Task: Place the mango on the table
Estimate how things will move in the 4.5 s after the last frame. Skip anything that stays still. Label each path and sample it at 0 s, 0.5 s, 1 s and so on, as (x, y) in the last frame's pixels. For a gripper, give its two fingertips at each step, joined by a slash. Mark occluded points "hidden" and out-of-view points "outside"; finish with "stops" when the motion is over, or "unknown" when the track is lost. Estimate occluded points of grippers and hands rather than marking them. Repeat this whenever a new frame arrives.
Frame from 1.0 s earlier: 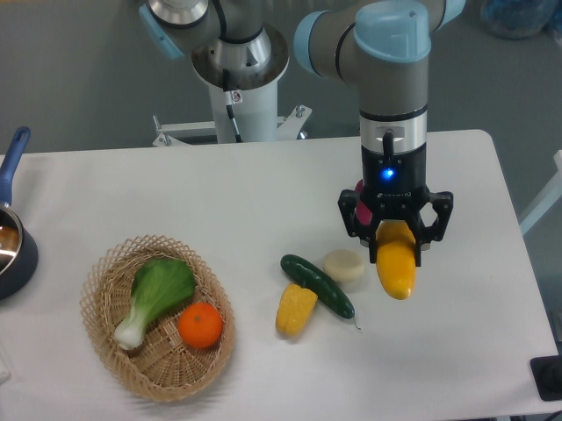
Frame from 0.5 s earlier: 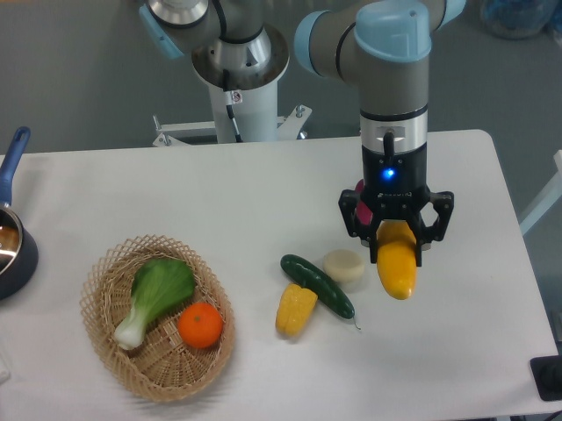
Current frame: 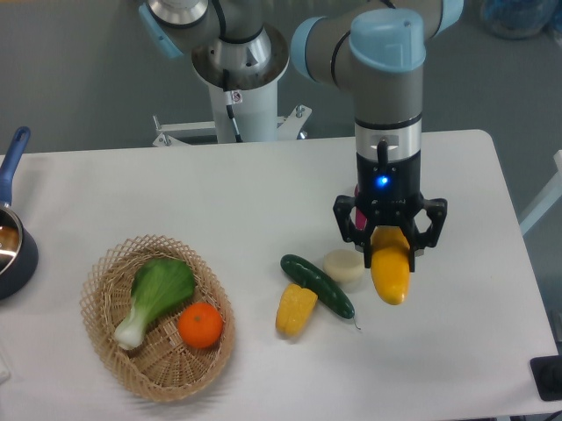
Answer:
yellow-orange mango: (390, 265) (371, 296) (354, 341) (355, 367) (349, 368) (345, 369) (344, 369) (345, 368) (346, 365) (345, 362)
gripper: (404, 268)/(374, 265) (387, 293)/(359, 290) (364, 338)/(338, 335) (367, 364)/(342, 362) (361, 364)/(336, 363) (356, 366)/(332, 364) (356, 366)/(332, 364) (356, 366)/(330, 363) (370, 363)/(324, 357) (391, 351)/(334, 346)

